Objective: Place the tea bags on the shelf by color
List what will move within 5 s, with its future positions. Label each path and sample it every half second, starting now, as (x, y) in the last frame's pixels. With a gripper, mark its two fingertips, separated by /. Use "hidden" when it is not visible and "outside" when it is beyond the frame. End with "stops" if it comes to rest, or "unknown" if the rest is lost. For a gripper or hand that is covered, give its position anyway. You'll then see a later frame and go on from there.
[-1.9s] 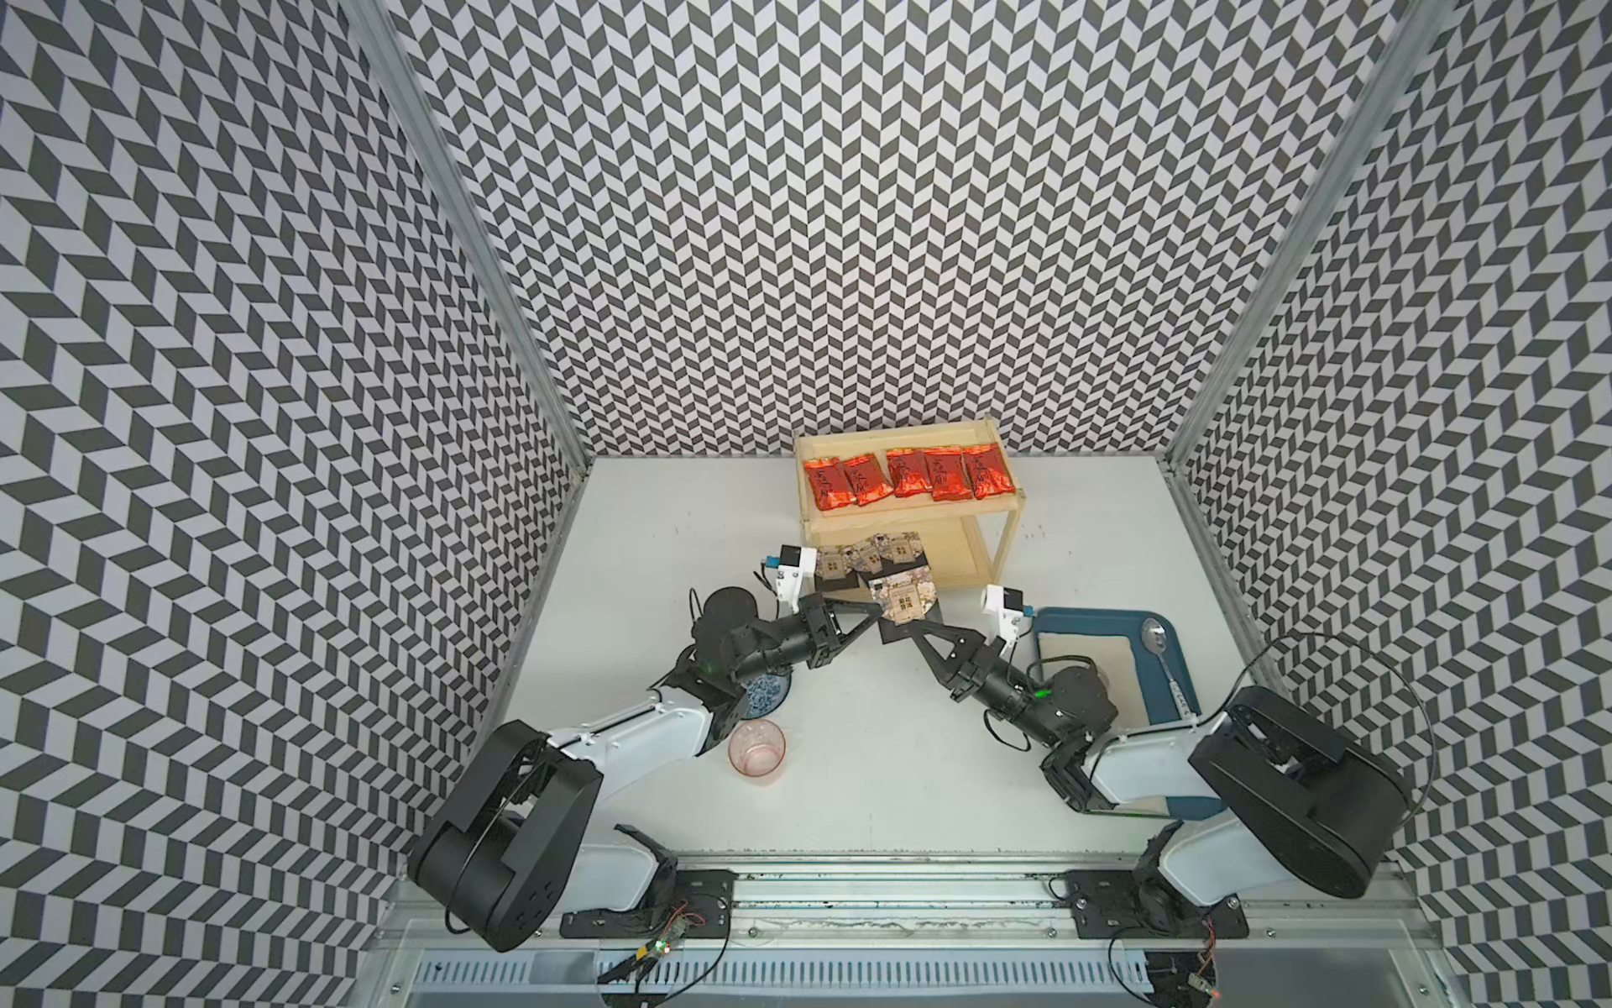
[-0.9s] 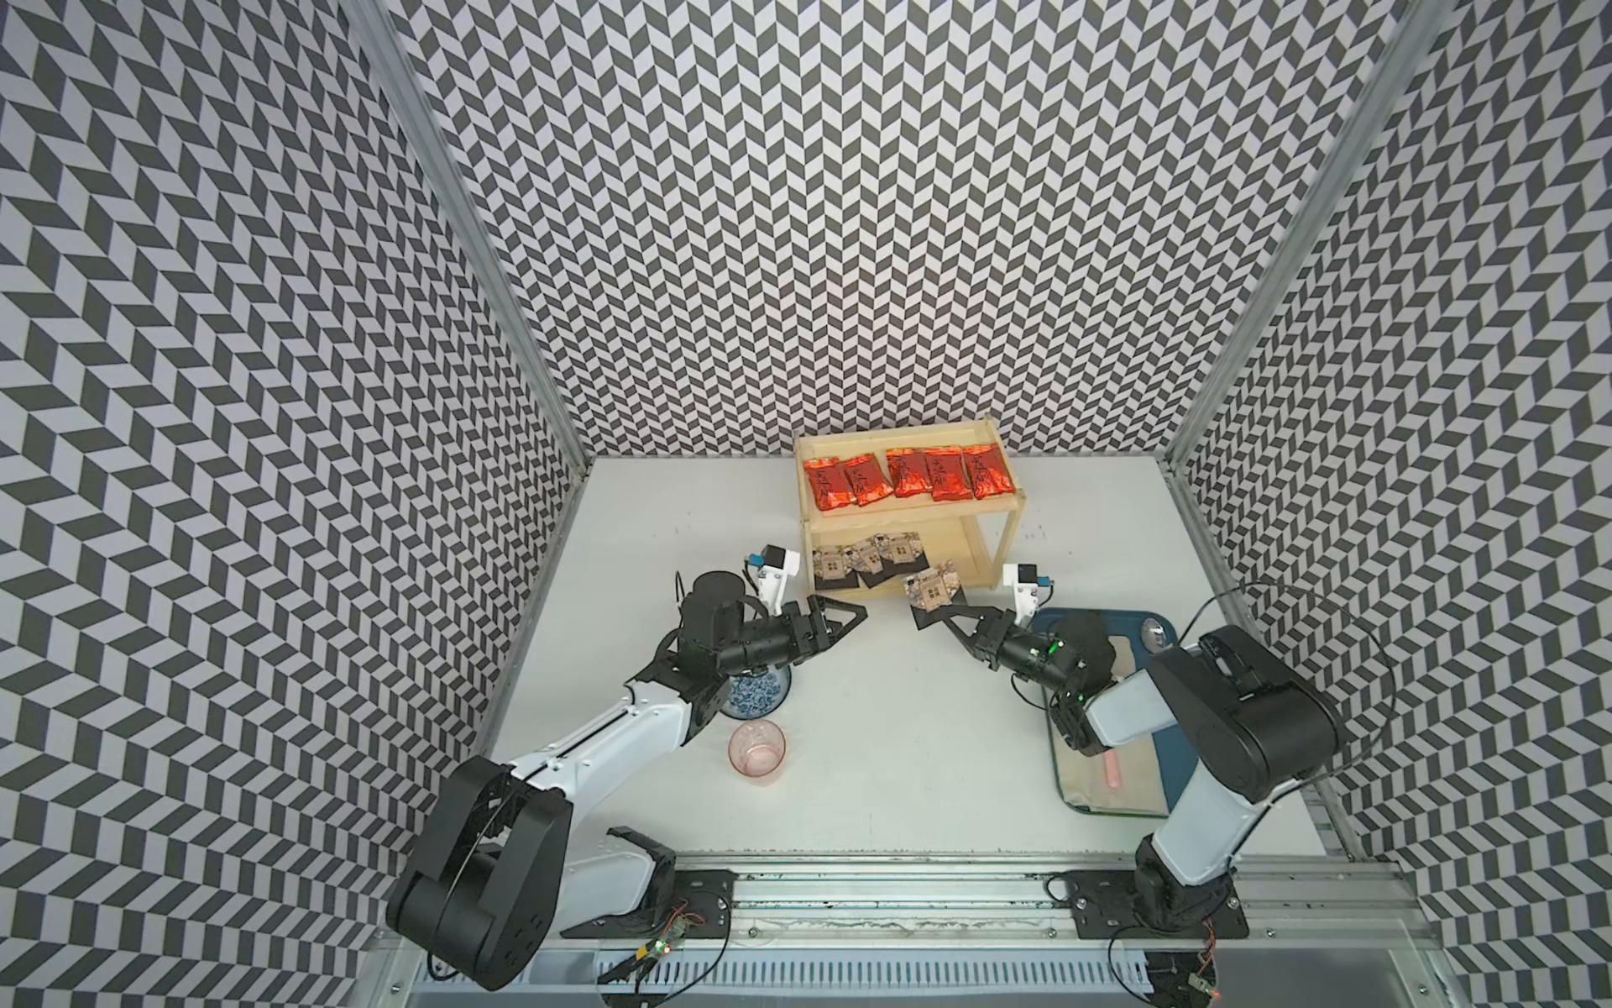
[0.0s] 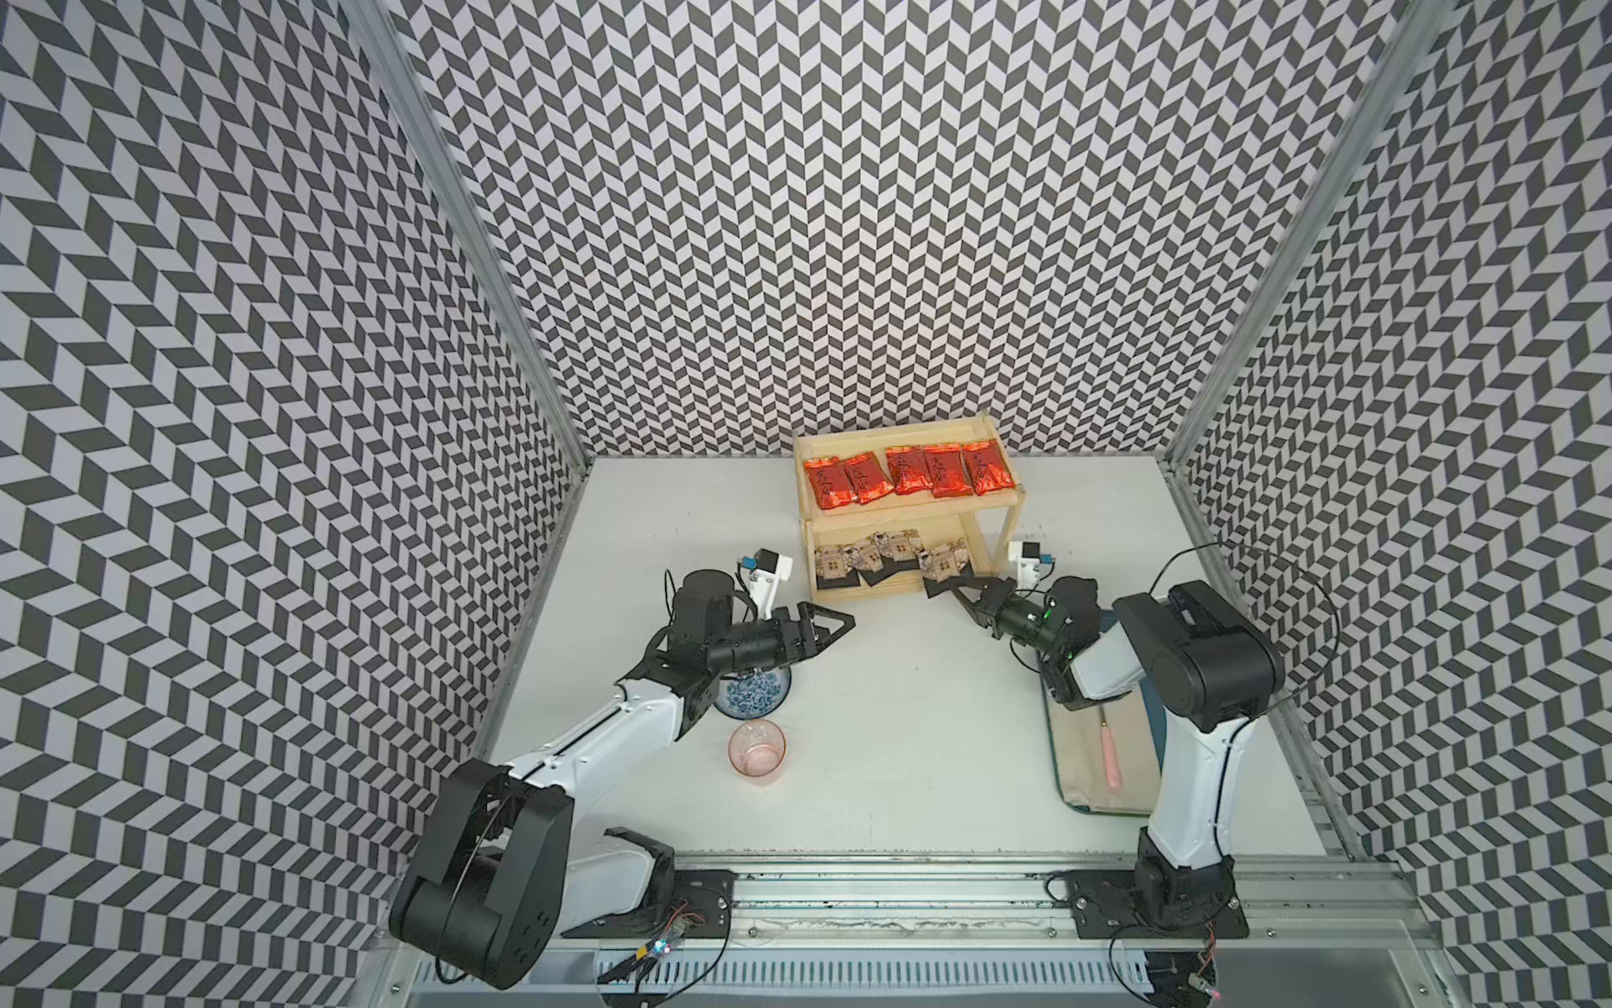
beige and black tea bag: (944, 570) (939, 627) (907, 642) (893, 649) (892, 649) (892, 633) (892, 617) (890, 615) (927, 583) (941, 562) (950, 554)
right gripper: (955, 587)/(957, 580) (952, 645)/(955, 638) (923, 660)/(926, 652) (912, 665)/(914, 658) (912, 662)/(914, 655) (923, 645)/(927, 638) (915, 630)/(920, 622) (914, 632)/(921, 622) (946, 602)/(952, 594) (953, 583)/(958, 575) (960, 575)/(965, 567)

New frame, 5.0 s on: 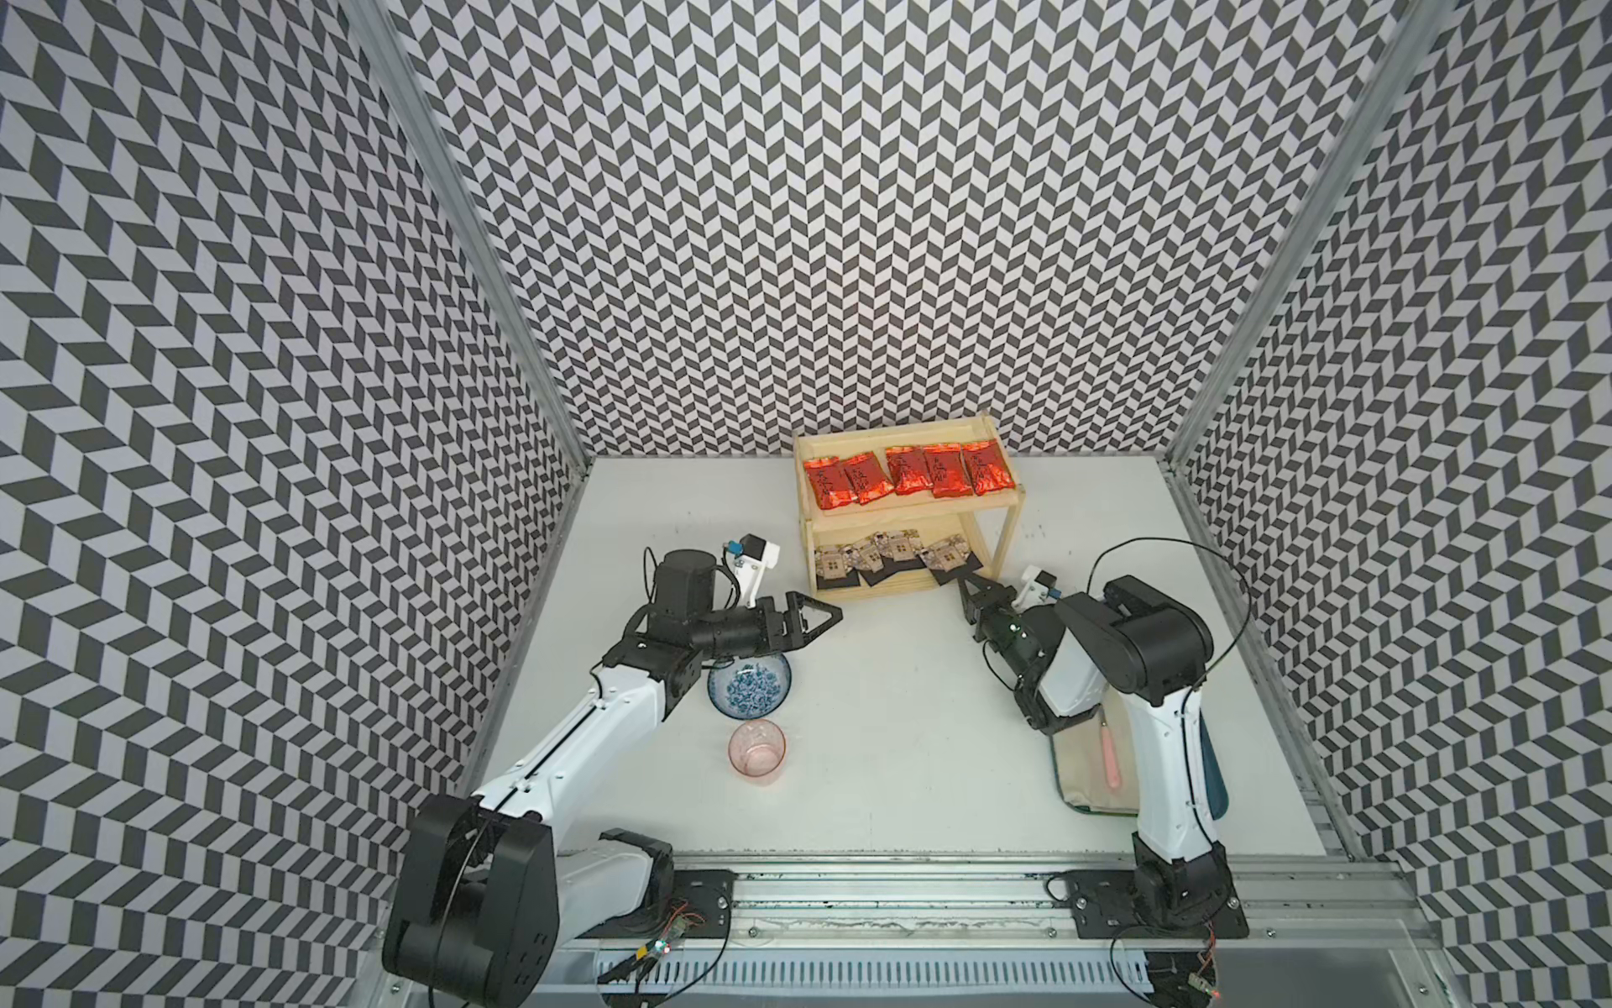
beige and black tea bag: (950, 554) (950, 552) (947, 552) (946, 552) (944, 550) (941, 543) (938, 540) (926, 546) (914, 552) stops
wooden two-tier shelf: (907, 507) (907, 507) (907, 507) (907, 507) (906, 506) (903, 503) (900, 502) (883, 506) (871, 512) stops
left gripper: (844, 617)/(841, 610) (844, 617)/(841, 610) (844, 617)/(841, 610) (844, 617)/(841, 610) (844, 617)/(841, 610) (844, 617)/(841, 610) (844, 617)/(841, 610) (840, 613)/(837, 606) (831, 610)/(829, 602) (756, 607)/(712, 604) (709, 595)/(638, 595)
right gripper: (960, 575)/(965, 567) (955, 567)/(960, 562) (950, 564)/(957, 559) (945, 563)/(954, 558) (941, 559)/(951, 553) (939, 551)/(951, 543) (939, 550)/(954, 540) (928, 576)/(939, 565) (919, 607)/(927, 600) (1042, 603)/(1088, 600) (1114, 587)/(1184, 589)

